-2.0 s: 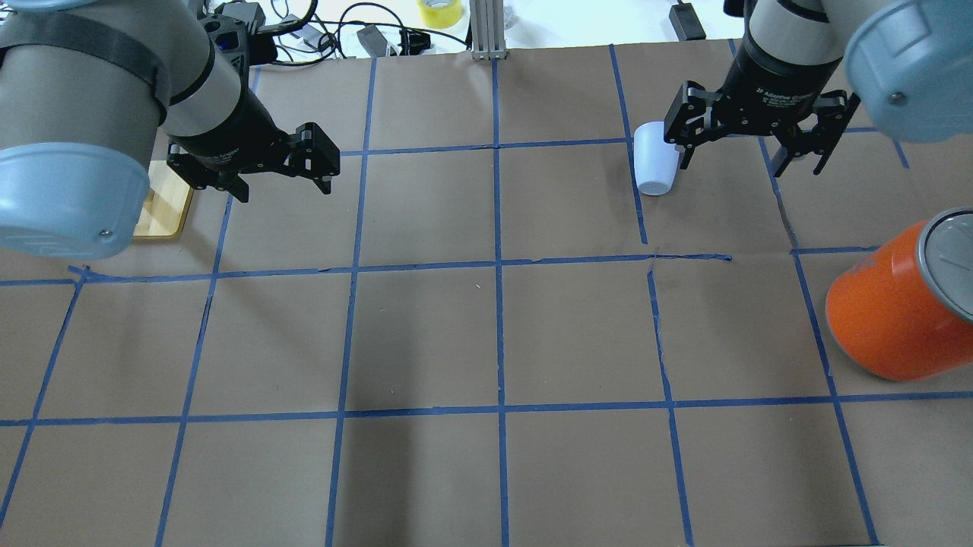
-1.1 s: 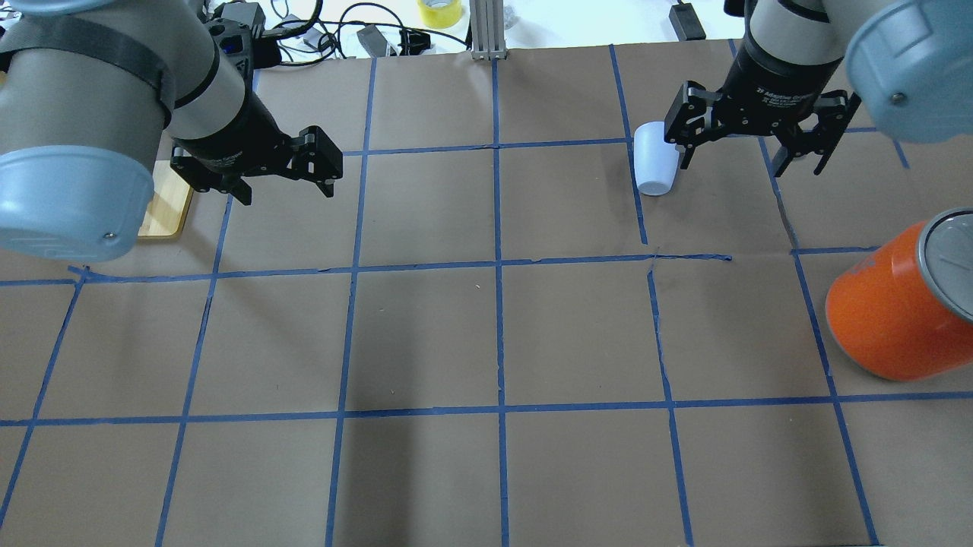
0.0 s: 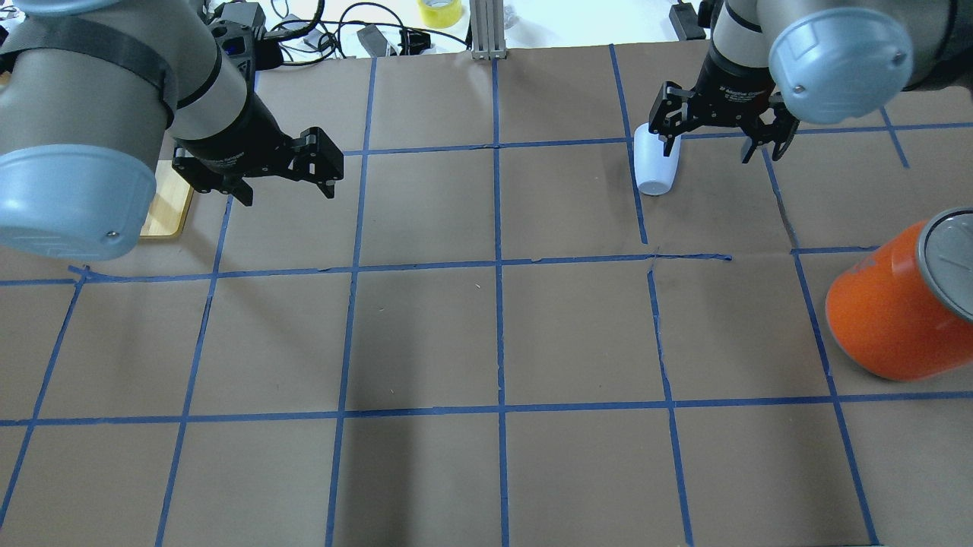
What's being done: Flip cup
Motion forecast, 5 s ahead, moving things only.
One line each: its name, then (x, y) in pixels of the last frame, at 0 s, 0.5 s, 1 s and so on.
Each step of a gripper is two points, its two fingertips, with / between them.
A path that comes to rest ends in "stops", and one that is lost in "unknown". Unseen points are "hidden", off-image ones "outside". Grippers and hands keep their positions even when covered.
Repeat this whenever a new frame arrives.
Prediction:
pale blue cup: (655, 158) (655, 158) (660, 156) (664, 156) (663, 156) (661, 156) (659, 155) (611, 162) (571, 185) (537, 199) (482, 222)
robot's right gripper: (671, 151)/(742, 158) (661, 158)/(718, 162) (650, 168)/(702, 172) (642, 161)/(693, 166) (640, 157)/(691, 159) (638, 153)/(684, 151) (648, 155)/(663, 153) (598, 159)/(612, 155) (547, 197)/(557, 187) (504, 224)/(509, 211) (466, 233)/(470, 220)

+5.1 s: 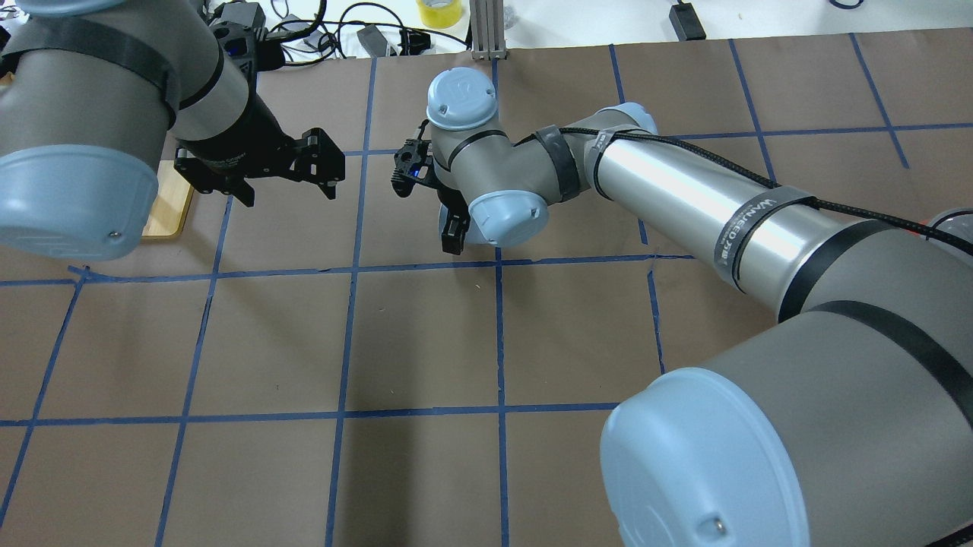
robot's left gripper: (256, 200)/(331, 192) (256, 200)/(331, 192) (256, 200)/(331, 192) (258, 201)/(332, 193) (265, 203)/(334, 194) (294, 205)/(352, 191) (345, 203)/(392, 181) (355, 206)/(399, 184) (387, 210)/(425, 184) (408, 218)/(442, 189) (414, 222)/(448, 193)
robot's right gripper: (463, 236)/(468, 223) (447, 258)/(456, 231) (443, 259)/(459, 216) (432, 208)/(471, 173) (483, 166)/(541, 142) (598, 153)/(668, 134) (651, 161)/(727, 145) (674, 185)/(759, 176) (667, 169)/(751, 163) (665, 174)/(747, 173) (664, 166)/(749, 166)

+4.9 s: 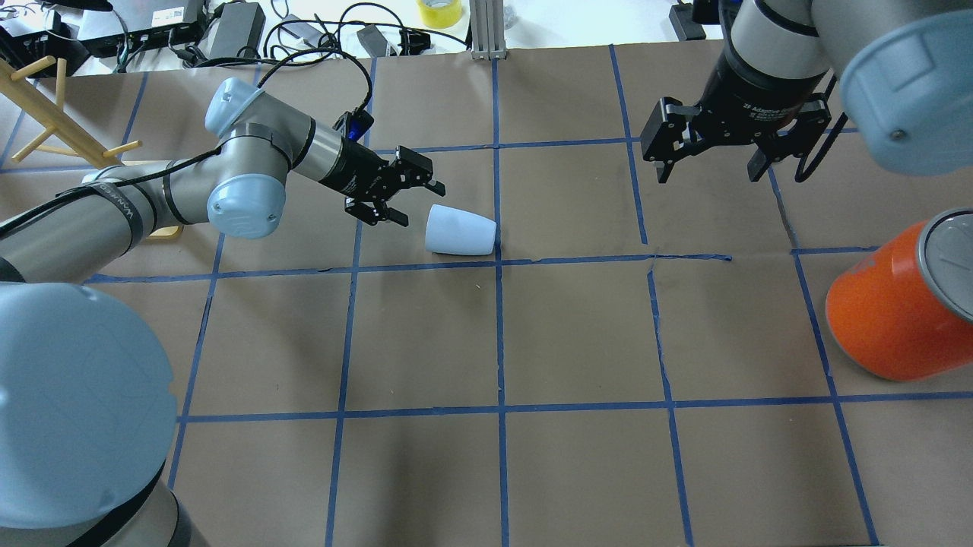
pale blue cup: (461, 231) (458, 233) (455, 233) (439, 226) (401, 208) (312, 181) (300, 179) (290, 178) (290, 182) (287, 184) (283, 184)
robot's left gripper: (412, 221)/(446, 192) (430, 229)/(461, 205) (444, 223)/(458, 212) (440, 207)/(445, 204) (391, 187)/(396, 186) (328, 168)/(333, 167) (301, 153)/(306, 153) (303, 167)/(308, 167) (304, 173)/(309, 172) (288, 169)/(320, 165) (256, 143)/(314, 137)

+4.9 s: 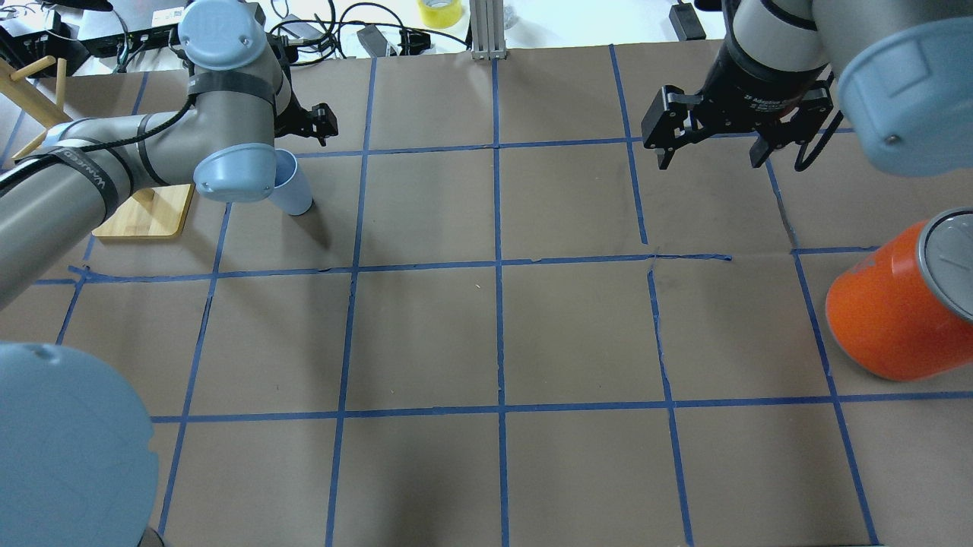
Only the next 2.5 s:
robot's left gripper: (260, 145)/(317, 138) (247, 158)/(315, 153) (285, 194)/(361, 191) (318, 207)/(395, 200) (306, 187)/(383, 182) (299, 182)/(376, 178)

